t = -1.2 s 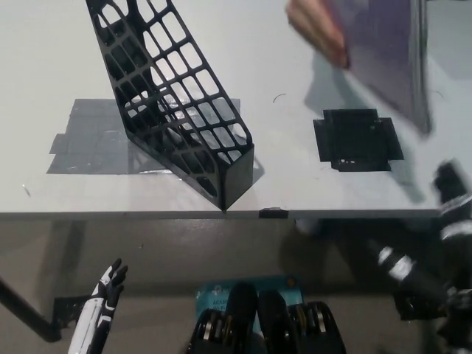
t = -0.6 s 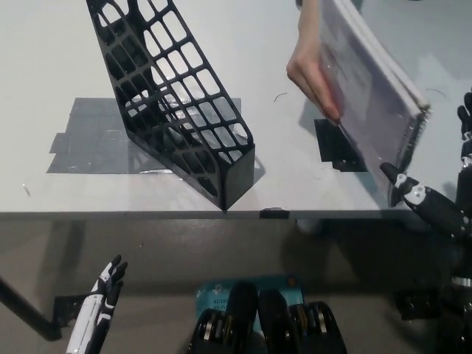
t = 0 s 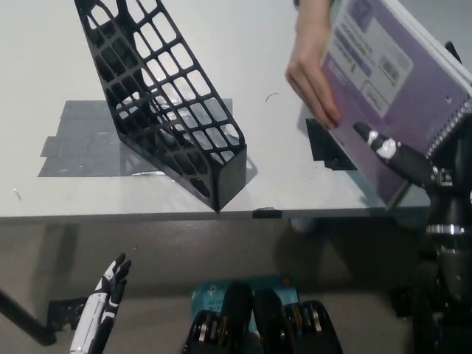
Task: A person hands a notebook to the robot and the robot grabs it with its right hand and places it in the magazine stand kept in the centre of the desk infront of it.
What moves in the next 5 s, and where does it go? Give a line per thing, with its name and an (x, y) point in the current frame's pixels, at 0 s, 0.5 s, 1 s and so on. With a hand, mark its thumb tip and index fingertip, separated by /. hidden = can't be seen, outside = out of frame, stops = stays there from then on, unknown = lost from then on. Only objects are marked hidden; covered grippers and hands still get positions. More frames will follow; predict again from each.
purple spiral notebook: (391, 84) (382, 63) (360, 80) (352, 71) (365, 11) (303, 8) (270, 12) (254, 13) (253, 1) (240, 2) (231, 5)
left white robot hand: (124, 280)/(131, 261) (122, 278)/(128, 259) (122, 278)/(128, 259) (122, 277)/(127, 258) (122, 274)/(127, 256) (122, 273)/(127, 255) (122, 273)/(127, 254) (123, 273)/(128, 254) (123, 271)/(129, 253) (125, 269)/(130, 250) (127, 265)/(132, 247)
right black robot hand: (355, 125)/(449, 43) (353, 93)/(428, 31) (339, 106)/(393, 69) (349, 90)/(385, 69) (388, 8)/(417, 1) (313, 2)/(345, 0) (273, 6)/(307, 0) (256, 8)/(291, 0) (258, 0)/(292, 0) (241, 0)/(276, 0) (229, 0)/(264, 0)
human hand: (349, 77)/(338, 123) (330, 55)/(326, 100) (307, 63)/(299, 105) (279, 63)/(242, 105) outside outside outside outside outside outside outside

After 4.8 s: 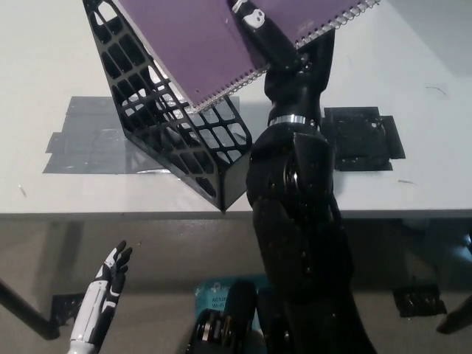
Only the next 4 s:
purple spiral notebook: (232, 4) (231, 7) (234, 20) (222, 53) (214, 63) (162, 94) (162, 94) (162, 94) (158, 95)
left white robot hand: (126, 266)/(131, 248) (128, 263)/(133, 245) (129, 262)/(134, 244) (128, 265)/(135, 240) (129, 264)/(136, 236) (129, 260)/(137, 233) (131, 255)/(138, 227) (135, 257)/(142, 228) (147, 288)/(153, 260)
right black robot hand: (229, 0)/(264, 0) (230, 0)/(265, 0) (232, 14)/(267, 5) (223, 42)/(257, 28) (211, 48)/(247, 34) (160, 74)/(220, 6) (154, 70)/(223, 0) (255, 72)/(353, 0) (350, 249)/(428, 149)

